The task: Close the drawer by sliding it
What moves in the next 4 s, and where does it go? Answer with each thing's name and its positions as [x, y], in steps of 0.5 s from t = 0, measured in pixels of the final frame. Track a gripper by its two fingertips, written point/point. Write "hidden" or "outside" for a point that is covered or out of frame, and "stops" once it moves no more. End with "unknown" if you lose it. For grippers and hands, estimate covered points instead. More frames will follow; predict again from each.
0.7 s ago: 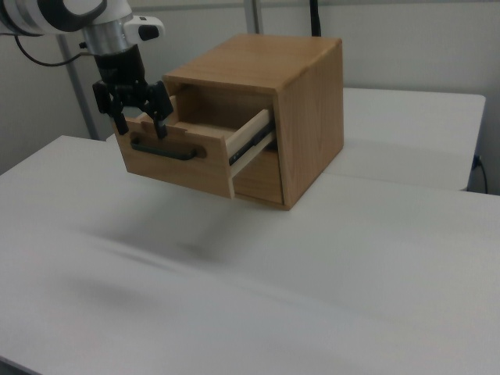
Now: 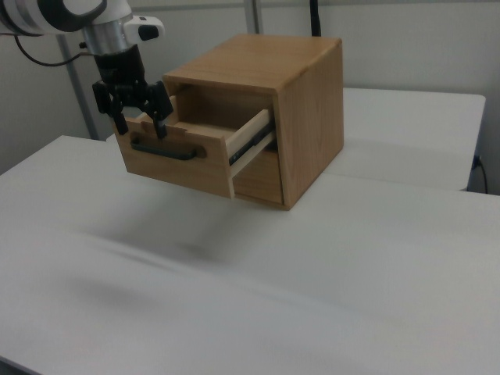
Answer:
wooden drawer with black handle: [197, 143] [197, 143] [197, 143] [213, 130] [231, 116] [239, 109] [245, 104] stops
gripper: [163, 137]/[127, 134] [165, 141]/[125, 142] [161, 163]/[138, 164] [167, 162]/[166, 162] [212, 138]/[211, 138] [228, 127]/[227, 127] [195, 135]/[189, 134] [129, 140]/[105, 130] [151, 143]/[120, 136]

